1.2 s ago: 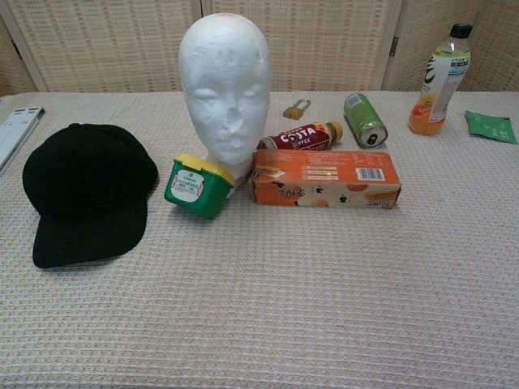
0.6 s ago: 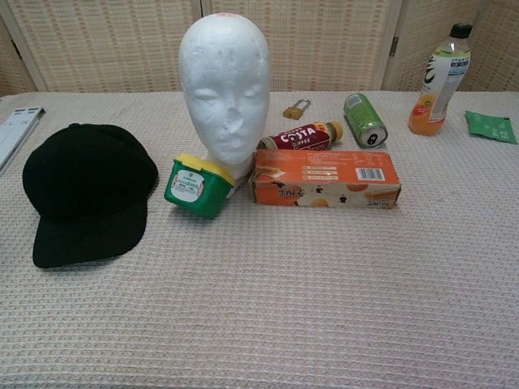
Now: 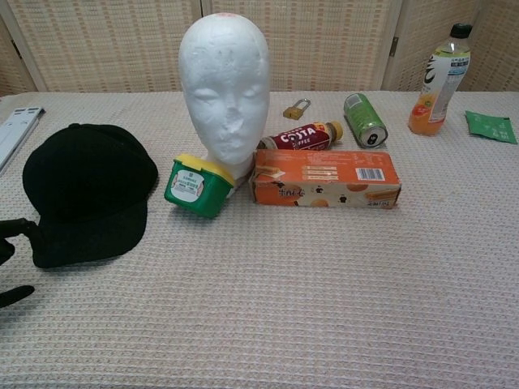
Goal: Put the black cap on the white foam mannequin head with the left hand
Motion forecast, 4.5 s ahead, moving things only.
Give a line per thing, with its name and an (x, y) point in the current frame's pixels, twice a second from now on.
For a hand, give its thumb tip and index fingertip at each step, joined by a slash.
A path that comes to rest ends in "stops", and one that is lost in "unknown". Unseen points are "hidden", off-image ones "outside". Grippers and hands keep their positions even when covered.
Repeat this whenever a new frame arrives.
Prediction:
black baseball cap: (88, 193) (88, 193) (88, 193) (92, 187) (95, 148) (78, 46) (149, 7) (214, 29) (228, 55) (226, 62)
left robot hand: (32, 289)/(42, 250) (66, 274)/(79, 247) (73, 269)/(99, 227) (70, 246)/(84, 222) (55, 186)/(62, 168) (32, 32)/(45, 8) (114, 0)/(124, 0) (189, 37)/(196, 25) (184, 114)/(198, 35) outside

